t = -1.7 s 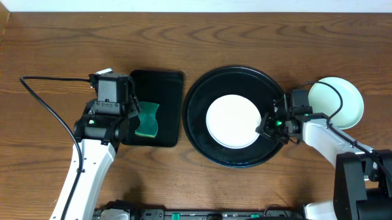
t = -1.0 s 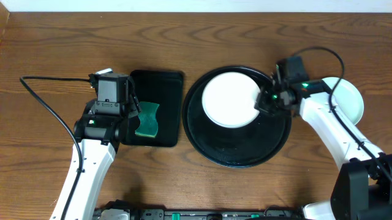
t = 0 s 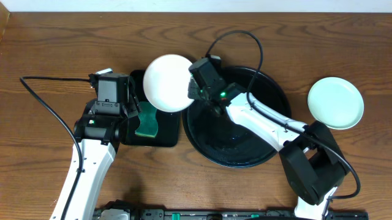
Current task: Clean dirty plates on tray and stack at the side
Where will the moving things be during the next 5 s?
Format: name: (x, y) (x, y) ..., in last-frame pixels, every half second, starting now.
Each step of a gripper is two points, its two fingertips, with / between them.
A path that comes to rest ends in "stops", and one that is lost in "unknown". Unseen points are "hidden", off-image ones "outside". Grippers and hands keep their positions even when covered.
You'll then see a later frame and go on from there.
white plate: (171, 83) (162, 70) (154, 57) (149, 48) (151, 44) (153, 40) (154, 41) (155, 46) (165, 59) (170, 65) (183, 68)
robot's right gripper: (197, 82)/(197, 82) (188, 67)/(188, 67) (180, 50)/(180, 50) (168, 38)/(168, 38) (170, 34)/(170, 34) (171, 34)/(171, 34) (172, 34)/(172, 34) (173, 38)/(173, 38) (185, 56)/(185, 56) (189, 57)/(189, 57) (204, 65)/(204, 65)

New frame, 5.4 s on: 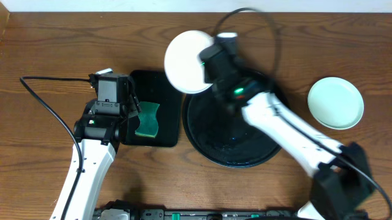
white plate: (192, 62) (260, 82) (311, 98) (342, 105) (343, 104) (337, 103) stops
robot's right gripper: (224, 59)/(224, 59) (290, 88)/(290, 88) (347, 110)/(347, 110) (375, 120)/(375, 120) (374, 117)/(374, 117) (352, 113)/(366, 129) (302, 102)/(319, 113) (217, 118)/(233, 113) (199, 123)/(199, 123) (257, 94)/(287, 92) (264, 94)/(296, 93)

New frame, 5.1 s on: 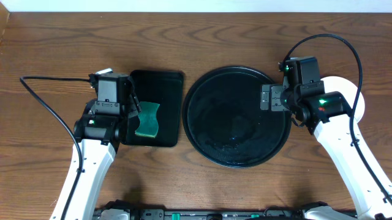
robot's right gripper: (264, 94)/(296, 93) (264, 95)/(296, 95) (282, 129)/(317, 130) (295, 139)/(329, 144) (294, 123)/(327, 125) (292, 121)/(325, 121) (285, 127)/(319, 124) stops

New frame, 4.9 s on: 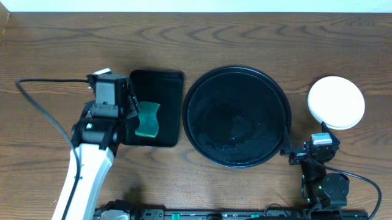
robot's left gripper: (100, 102)/(126, 94) (73, 109)/(104, 97) (61, 147)/(93, 134) (50, 177)/(81, 160) (61, 145)/(83, 131) (71, 122)/(100, 118) (88, 120)/(116, 116) (103, 127)/(129, 124) (108, 125)/(135, 125) stops

